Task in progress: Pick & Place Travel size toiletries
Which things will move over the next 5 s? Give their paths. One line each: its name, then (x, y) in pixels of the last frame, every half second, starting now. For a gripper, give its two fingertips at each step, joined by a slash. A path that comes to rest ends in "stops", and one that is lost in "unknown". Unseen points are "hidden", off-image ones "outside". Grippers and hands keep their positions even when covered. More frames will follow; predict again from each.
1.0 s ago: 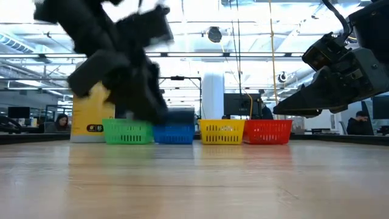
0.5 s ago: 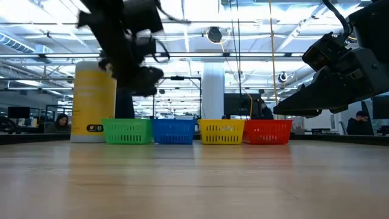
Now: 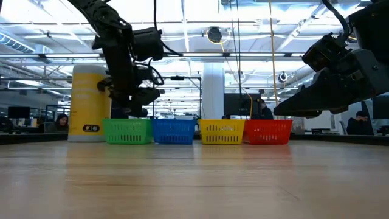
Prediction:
robot's left gripper: (133, 114)/(140, 117) (133, 116)/(143, 119) (141, 114)/(151, 117) (147, 81)/(153, 79) (114, 57)/(108, 48) (95, 59)/(94, 59) (89, 48)/(89, 48) (89, 53)/(89, 52) (91, 57)/(90, 56) stops
robot's right gripper: (280, 108)/(276, 112) (280, 108)/(276, 112) (280, 108)/(276, 112) (281, 110)/(276, 114) (281, 109)/(276, 113) (281, 109)/(276, 113) (281, 109)/(276, 113) (280, 109)/(276, 113) (287, 87)/(287, 87) (290, 74)/(290, 74) (292, 43)/(292, 44)

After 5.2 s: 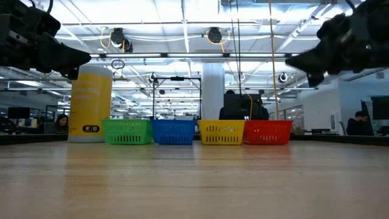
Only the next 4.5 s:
robot's left gripper: (92, 57)/(90, 56) (92, 57)/(90, 56) (92, 57)/(90, 56) (92, 57)/(90, 56) (92, 57)/(90, 56) (91, 52)/(90, 51) (89, 49)/(88, 48) stops
robot's right gripper: (291, 66)/(290, 66) (300, 77)/(300, 77) (323, 60)/(323, 61) (321, 60)/(320, 60) stops

